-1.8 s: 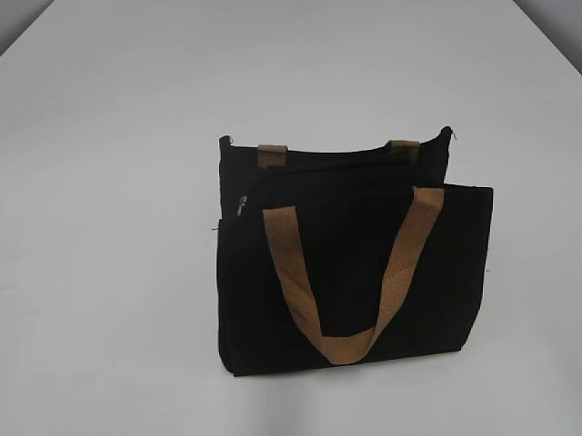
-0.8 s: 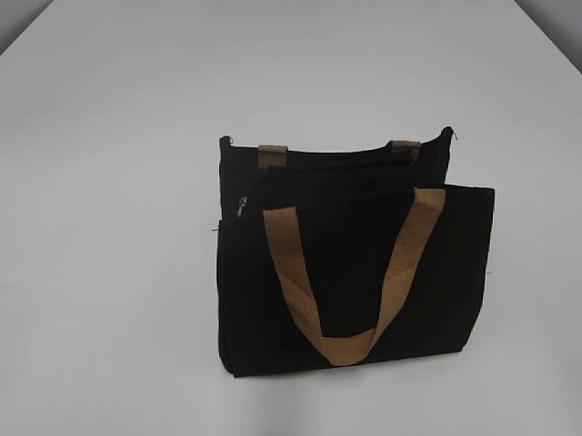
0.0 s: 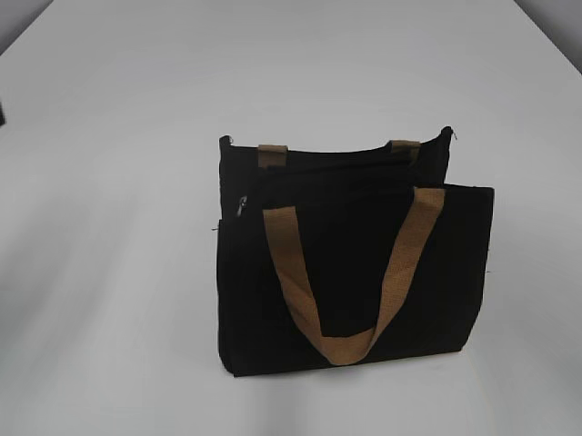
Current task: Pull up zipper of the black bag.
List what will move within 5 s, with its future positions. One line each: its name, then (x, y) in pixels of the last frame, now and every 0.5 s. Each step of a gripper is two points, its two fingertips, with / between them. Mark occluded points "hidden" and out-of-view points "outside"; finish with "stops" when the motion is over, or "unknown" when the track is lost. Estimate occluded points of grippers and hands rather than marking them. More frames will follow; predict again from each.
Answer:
black tote bag with brown handles: (349, 256) (349, 256) (349, 256) (349, 256) (349, 256) (349, 256) (345, 256) (339, 257) (332, 257) (323, 256) (324, 258)
robot's left gripper: outside (45, 143)/(93, 139) (107, 186)/(148, 185) (163, 235)/(195, 256) (217, 248)/(243, 275) (232, 241)/(234, 243) (198, 215)/(199, 215) (182, 163)/(182, 163) (171, 126)/(171, 127) stops
robot's right gripper: outside (456, 165)/(496, 134) (437, 172)/(475, 139) (437, 172)/(475, 139) (437, 172)/(475, 138) (437, 172)/(475, 139) (394, 165)/(425, 135) (276, 229)/(299, 194) (235, 201)/(254, 180) (226, 211)/(241, 192) (234, 192)/(234, 192)

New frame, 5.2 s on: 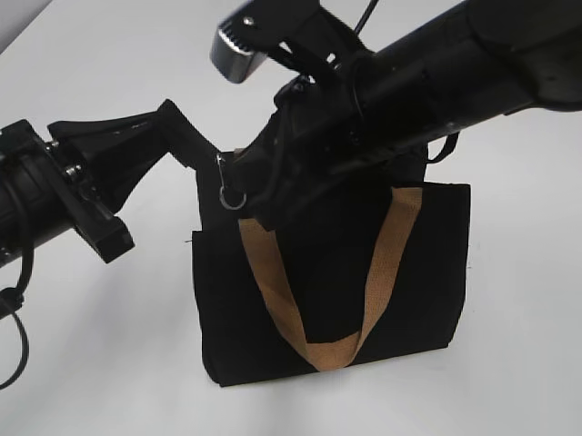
black tote bag with brown handles: (327, 260) (326, 259) (323, 258) (321, 257) (325, 255) (333, 252) (333, 255) (322, 262) (316, 265) stops
robot's left gripper: (170, 127)/(170, 127) (163, 121)/(163, 121) (165, 118)/(165, 118) (165, 120)/(166, 120) (159, 159)/(159, 159) (156, 183)/(156, 184) (154, 144)/(154, 144) (158, 115)/(158, 115) stops
robot's right gripper: (235, 179)/(235, 179) (240, 185)/(242, 181) (232, 202)/(247, 178) (237, 195)/(239, 192) (242, 189)/(244, 186) (281, 169)/(283, 166) (275, 167)/(277, 165) (252, 196)/(255, 192) (239, 205)/(248, 191) (229, 195)/(241, 180) (224, 196)/(237, 180)

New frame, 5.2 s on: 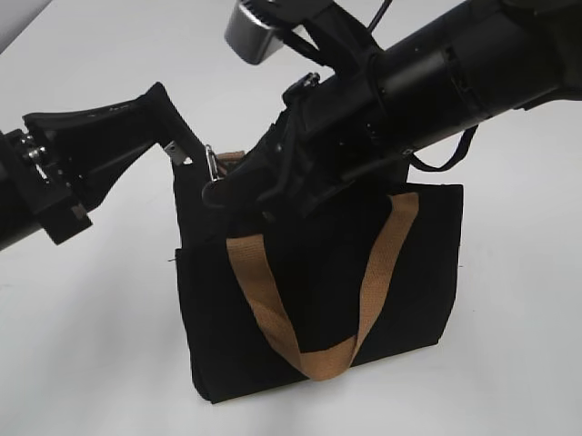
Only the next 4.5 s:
black tote bag with brown handles: (314, 264) (315, 264) (316, 265) (303, 268) stops
robot's left gripper: (158, 113)/(158, 113) (160, 131)/(161, 131) (112, 172)/(112, 172) (84, 213)/(84, 213) (71, 226)/(80, 227) outside outside stops
robot's right gripper: (225, 194)/(235, 182) (252, 174)/(252, 174) (312, 184)/(312, 184) (387, 170)/(387, 170) (440, 168)/(455, 159) outside outside stops

